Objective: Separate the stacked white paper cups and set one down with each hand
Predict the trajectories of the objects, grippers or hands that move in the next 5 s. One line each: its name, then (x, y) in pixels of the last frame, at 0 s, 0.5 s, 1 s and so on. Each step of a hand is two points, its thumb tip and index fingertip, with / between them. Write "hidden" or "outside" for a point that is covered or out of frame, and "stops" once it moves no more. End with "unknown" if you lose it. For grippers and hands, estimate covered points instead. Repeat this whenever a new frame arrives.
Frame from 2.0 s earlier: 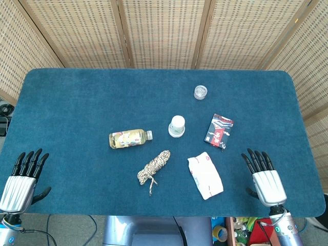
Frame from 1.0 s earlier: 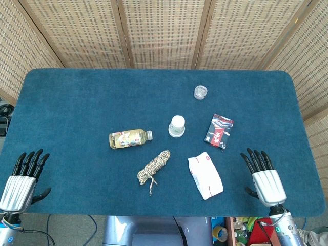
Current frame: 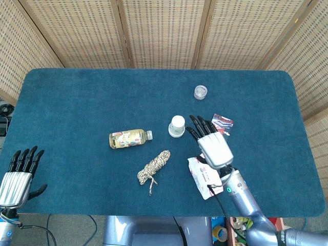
white paper cup with green print: (177, 126) (177, 126) (177, 126) (177, 126) (177, 127) (175, 127) (179, 124) (170, 127) (159, 125) (156, 125) (149, 128)
white paper cup with green print: (177, 128) (177, 128) (177, 128) (177, 128) (177, 128) (174, 128) (178, 124) (168, 128) (157, 126) (154, 125) (146, 128)
left robot hand: (46, 185)/(44, 151) (46, 183)/(43, 149) (47, 182)/(44, 148) (47, 182)/(45, 148) (47, 181)/(45, 147) (48, 180)/(45, 147) (51, 180)/(48, 147) (54, 179)/(51, 146) (61, 176)/(57, 142) (86, 163)/(77, 127) (112, 153)/(109, 125)
right robot hand: (197, 157)/(187, 128) (181, 145)/(170, 118) (179, 137)/(170, 111) (182, 135)/(173, 110) (182, 134)/(175, 112) (179, 135)/(174, 115) (183, 132)/(183, 114) (174, 135)/(177, 117) (164, 133)/(167, 114) (161, 133)/(164, 113) (154, 136)/(156, 116)

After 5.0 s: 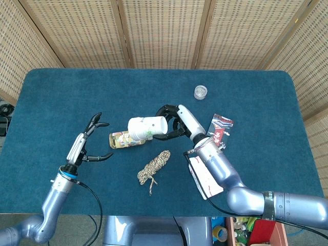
white paper cup with green print: (149, 128) (147, 129) (147, 131) (149, 132) (149, 133) (149, 134) (150, 136) (150, 136) (151, 136) (153, 135) (158, 132)
white paper cup with green print: (146, 128) (144, 130) (144, 132) (146, 133) (146, 134) (147, 135) (147, 136) (147, 137) (148, 137) (148, 135) (138, 135)
left robot hand: (112, 153)/(109, 125) (126, 152)/(123, 133) (132, 151)/(127, 137) (134, 148)/(130, 138) (136, 146)/(130, 137) (139, 147)/(131, 135) (142, 148)/(131, 136) (144, 149)/(132, 136) (145, 149)/(133, 136) (142, 147)/(133, 134) (134, 147)/(125, 133)
right robot hand: (154, 136)/(156, 116) (152, 138)/(154, 118) (152, 139)/(154, 120) (154, 140)/(156, 121) (154, 141)/(156, 122) (155, 142)/(156, 123) (155, 143)/(157, 124) (155, 144)/(157, 125) (156, 144)/(158, 125) (158, 143)/(161, 124) (161, 141)/(164, 122)

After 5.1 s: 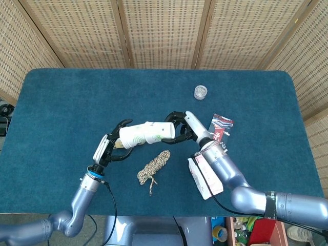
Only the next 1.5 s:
white paper cup with green print: (159, 132) (176, 128) (212, 129) (228, 136)
white paper cup with green print: (136, 135) (109, 141) (90, 140) (79, 144)
left robot hand: (132, 148)/(124, 133) (115, 144)/(109, 137) (100, 144)/(95, 137) (88, 149)/(85, 141)
right robot hand: (162, 140)/(165, 121) (178, 136)/(181, 118) (214, 137)/(217, 120) (229, 144)/(232, 127)

